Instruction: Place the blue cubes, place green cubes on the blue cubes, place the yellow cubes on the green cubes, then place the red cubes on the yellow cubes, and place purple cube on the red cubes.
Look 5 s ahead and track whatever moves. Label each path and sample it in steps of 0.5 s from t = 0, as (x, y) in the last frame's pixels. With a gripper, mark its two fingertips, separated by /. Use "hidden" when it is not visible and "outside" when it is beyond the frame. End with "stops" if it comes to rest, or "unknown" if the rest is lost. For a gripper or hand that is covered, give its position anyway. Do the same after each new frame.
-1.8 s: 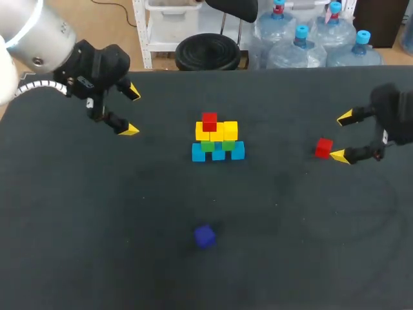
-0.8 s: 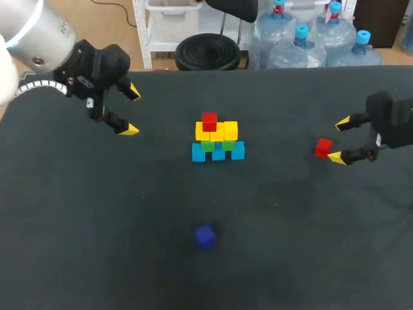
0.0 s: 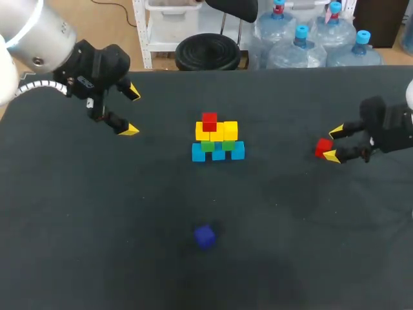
red cube: (324, 148) (324, 147) (319, 141) (308, 119) (279, 112) (250, 110) (234, 114) (228, 117) (225, 118) stops
robot's right gripper: (327, 156)/(332, 137) (325, 152)/(328, 141) (321, 145)/(323, 136) (310, 124)/(310, 114) (281, 116)/(280, 106) (253, 114)/(253, 104) (237, 119)/(236, 108) (231, 121)/(230, 110) (228, 122)/(227, 112) stops

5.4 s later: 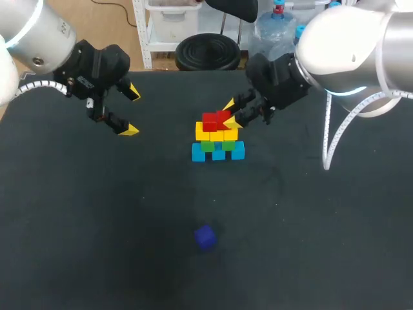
robot's left gripper: (136, 98)/(134, 131) (136, 98)/(134, 131) (136, 98)/(134, 131) (136, 98)/(134, 131) (136, 98)/(135, 131) (136, 98)/(134, 131) (136, 98)/(135, 131) (136, 98)/(134, 131) (136, 98)/(135, 131) (140, 106)/(135, 139) (129, 141)/(106, 177)
robot's right gripper: (226, 124)/(226, 114) (227, 124)/(226, 114) (226, 124)/(226, 114) (226, 126)/(225, 114) (229, 129)/(228, 101) (252, 125)/(251, 94) (282, 135)/(283, 102) (323, 137)/(325, 105) (349, 136)/(347, 102) stops

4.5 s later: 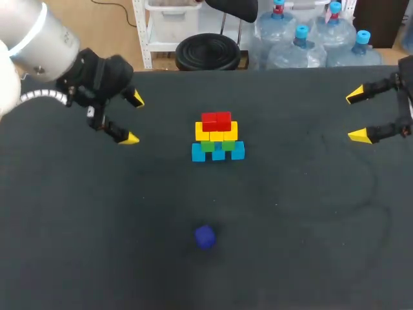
purple cube: (205, 236) (205, 236) (205, 236) (205, 236) (205, 236) (205, 236) (205, 236) (205, 236) (205, 236) (206, 236) (206, 222)
robot's left gripper: (140, 106)/(135, 139) (129, 141)/(106, 177) (154, 157)/(125, 190) (185, 172)/(151, 200) (210, 191)/(174, 216) (212, 203)/(175, 226) (218, 211)/(181, 233) (219, 218)/(183, 240) (218, 225)/(188, 242) (214, 229)/(198, 238) (211, 214)/(200, 222)

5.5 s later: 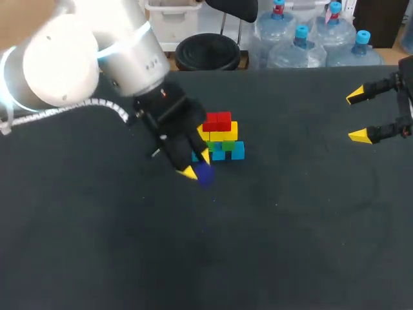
purple cube: (203, 174) (202, 141) (204, 113) (219, 106) (225, 106) (222, 110) (219, 110) stops
robot's left gripper: (206, 167)/(197, 177) (198, 125)/(191, 136) (201, 105)/(197, 116) (216, 100)/(215, 110) (221, 102)/(222, 112) (214, 105)/(215, 115) stops

